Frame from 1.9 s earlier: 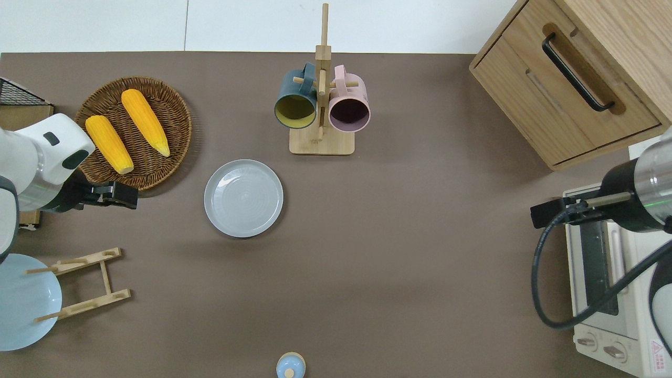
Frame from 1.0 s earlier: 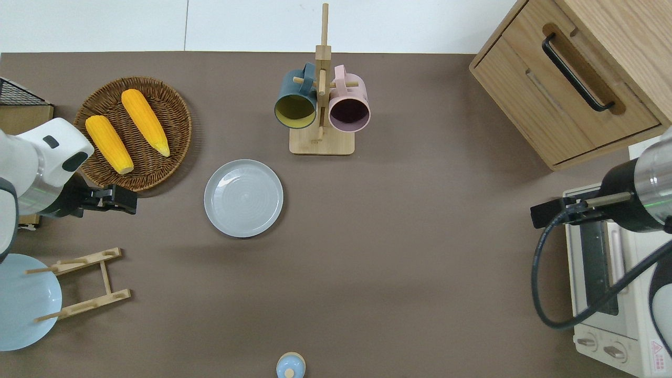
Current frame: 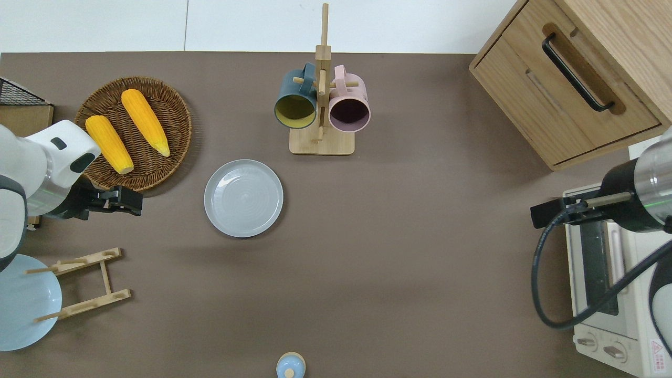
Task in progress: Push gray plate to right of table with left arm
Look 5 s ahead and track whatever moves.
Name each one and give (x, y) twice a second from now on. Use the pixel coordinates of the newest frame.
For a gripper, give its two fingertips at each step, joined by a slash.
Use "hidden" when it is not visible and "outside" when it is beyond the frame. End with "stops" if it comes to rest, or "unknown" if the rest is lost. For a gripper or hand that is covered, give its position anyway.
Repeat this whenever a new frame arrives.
gray plate: (244, 198) (244, 198) (244, 198) (244, 198) (244, 198) (244, 198) (244, 198) (244, 199) (246, 203) (246, 203) (258, 205)
robot's left gripper: (143, 206)/(95, 216) (164, 191)/(123, 210) (184, 190)/(146, 209) (204, 196)/(168, 214) (214, 204)/(180, 222) (228, 212)/(194, 229) (228, 213)/(196, 229) (222, 220)/(207, 227) (216, 221)/(214, 222) (216, 221)/(215, 222) (227, 223)/(226, 224)

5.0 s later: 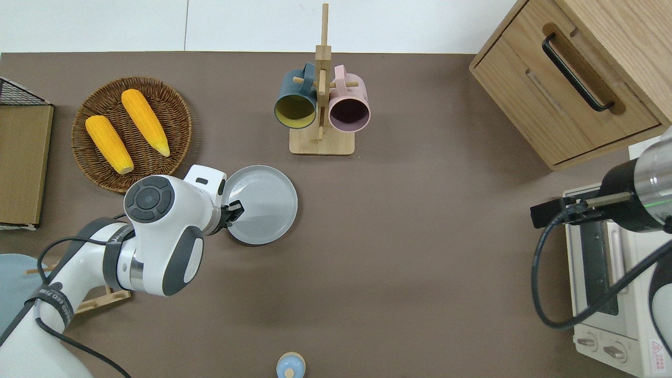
gray plate: (258, 205) (292, 210) (327, 215) (359, 219) (385, 221) (410, 223) (429, 227) (440, 231) stops
robot's left gripper: (227, 223)/(226, 224) (252, 229)/(251, 230) (289, 236)/(288, 237) (323, 239)/(322, 240) (351, 244)/(350, 245) (372, 247)/(371, 247) (399, 248)/(398, 249) (410, 252)/(408, 254) (420, 248)/(399, 262) (423, 241)/(393, 262) (409, 241)/(377, 261)

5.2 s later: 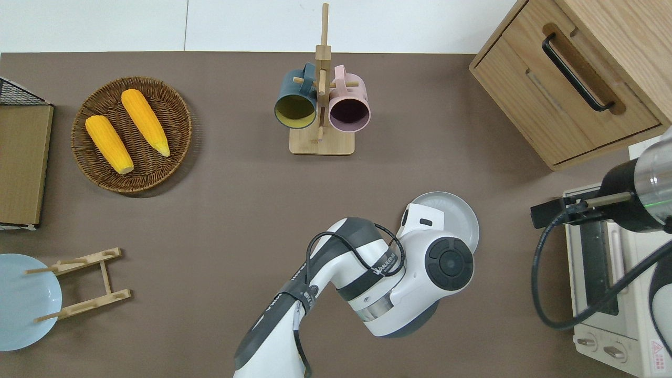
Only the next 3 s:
robot's left gripper: (398, 239)/(365, 258) (355, 238)/(314, 250) (286, 210)/(238, 217) (215, 190)/(165, 194) (145, 193)/(92, 194) (153, 212)/(102, 212) (161, 241)/(112, 238)

